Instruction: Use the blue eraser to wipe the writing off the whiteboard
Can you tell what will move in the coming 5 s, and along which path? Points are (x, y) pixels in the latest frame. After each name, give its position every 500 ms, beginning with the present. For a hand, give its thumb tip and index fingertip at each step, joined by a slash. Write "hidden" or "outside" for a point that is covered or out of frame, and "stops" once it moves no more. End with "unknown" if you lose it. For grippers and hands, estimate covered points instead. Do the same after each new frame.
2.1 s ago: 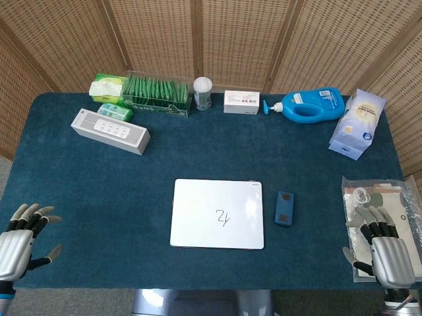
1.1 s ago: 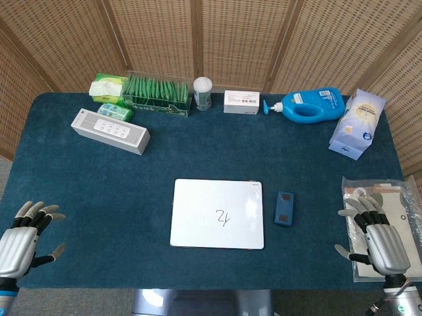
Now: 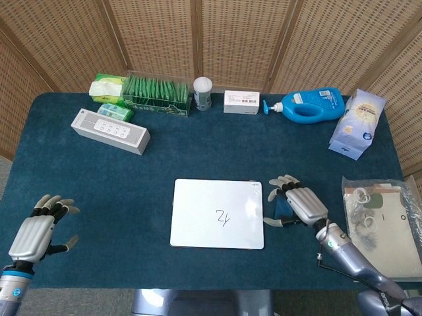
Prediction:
blue eraser: (284, 209) (284, 209) (284, 209) (285, 209) (289, 210) (294, 210) stops
right robot hand: (264, 219)/(269, 200) (253, 207)/(261, 191) (256, 202)/(267, 194) (264, 203)/(276, 196) (272, 203)/(286, 197) (282, 202)/(296, 194) (279, 207)/(285, 182) (293, 219)/(287, 189) (294, 219)/(288, 194) (294, 219)/(288, 196) (295, 219)/(289, 198)

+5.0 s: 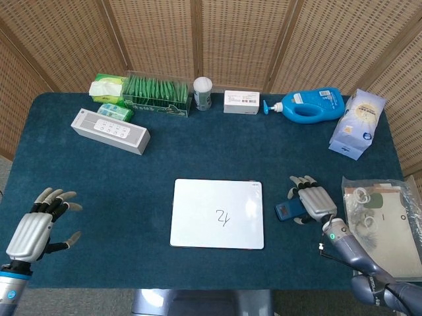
blue eraser: (293, 209) (294, 210) (287, 207) (260, 212) (234, 217) (222, 216) (218, 219) (224, 218) (224, 214) (217, 213) (224, 213)
left robot hand: (80, 232)/(82, 208) (80, 232)/(81, 208) (80, 230)/(81, 207) (78, 226)/(79, 203) (74, 228)/(75, 204) (71, 228)/(72, 205) stops
right robot hand: (295, 219)/(289, 198) (294, 220)/(290, 201) (288, 217)/(284, 197) (261, 223)/(257, 201) (237, 226)/(230, 206) (225, 226)/(218, 206) (221, 228)/(214, 209) (227, 227)/(221, 208) (227, 223)/(221, 204) (220, 222)/(214, 204) (227, 222)/(221, 204)

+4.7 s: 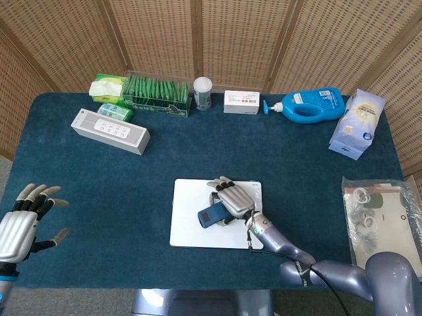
blue eraser: (216, 214) (230, 213) (230, 212) (229, 213) (244, 211) (245, 212) (238, 214) (246, 212) (246, 213) (231, 216) (229, 213)
small whiteboard: (217, 213) (228, 213) (228, 213) (229, 213) (229, 213) (229, 213) (229, 213) (229, 213) (226, 213) (222, 213) (221, 213)
right robot hand: (218, 223)/(212, 205) (232, 222)/(227, 203) (232, 221)/(226, 203) (231, 223)/(226, 204) (246, 221)/(241, 202) (247, 221)/(242, 203) (239, 223)/(234, 205) (248, 222)/(244, 203) (248, 223)/(243, 204) (233, 225)/(228, 207) (231, 223)/(226, 204)

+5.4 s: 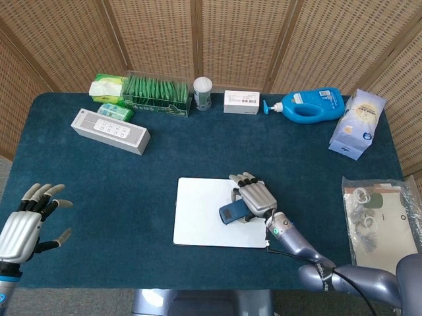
blue eraser: (237, 210) (235, 219) (235, 219) (235, 219) (235, 219) (234, 219) (234, 219) (230, 218) (220, 215) (213, 212) (223, 210)
left robot hand: (71, 229)/(73, 205) (75, 226)/(76, 201) (78, 224)/(80, 200) (80, 225)/(82, 201) (78, 225)/(80, 201) stops
right robot hand: (239, 220)/(234, 201) (234, 223)/(233, 184) (252, 223)/(241, 191) (254, 229)/(243, 203) (249, 229)/(240, 208) (245, 228)/(238, 208) (245, 227)/(239, 208) (241, 226)/(236, 207) (231, 223)/(227, 204) (224, 220)/(220, 201) (234, 218)/(230, 199)

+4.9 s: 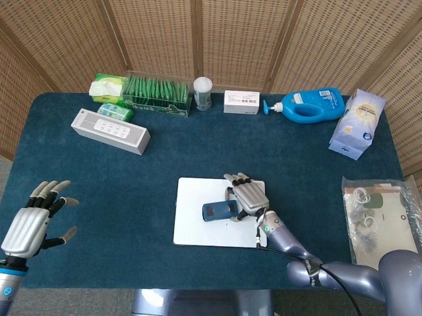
blue eraser: (220, 211) (229, 211) (226, 218) (227, 221) (240, 214) (229, 220) (227, 226) (238, 219) (240, 213) (230, 220) (224, 223)
right robot hand: (231, 219)/(228, 199) (240, 219)/(236, 200) (238, 225)/(233, 207) (238, 228)/(233, 209) (251, 222)/(247, 203) (241, 228)/(236, 209) (239, 233)/(233, 215) (250, 227)/(244, 208) (252, 221)/(247, 202) (242, 227)/(236, 208) (236, 231)/(229, 208)

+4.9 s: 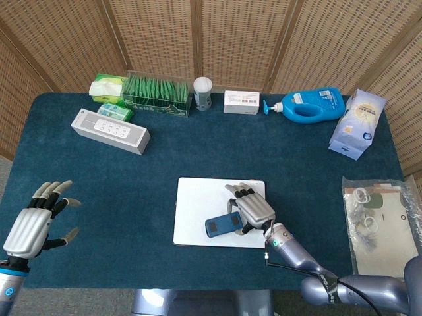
blue eraser: (224, 224) (227, 221) (227, 221) (227, 221) (226, 223) (222, 224) (230, 220) (235, 215) (229, 222) (237, 216) (253, 205)
left robot hand: (78, 228)/(80, 205) (86, 228)/(89, 204) (93, 226)/(97, 202) stops
right robot hand: (235, 231)/(230, 212) (239, 230)/(224, 198) (236, 231)/(223, 206) (229, 234)/(218, 211) (227, 232)/(220, 214) (223, 234)/(216, 216) (231, 229)/(224, 211) (236, 225)/(230, 207) (230, 232)/(223, 214) (238, 226)/(232, 208) (253, 215)/(248, 197)

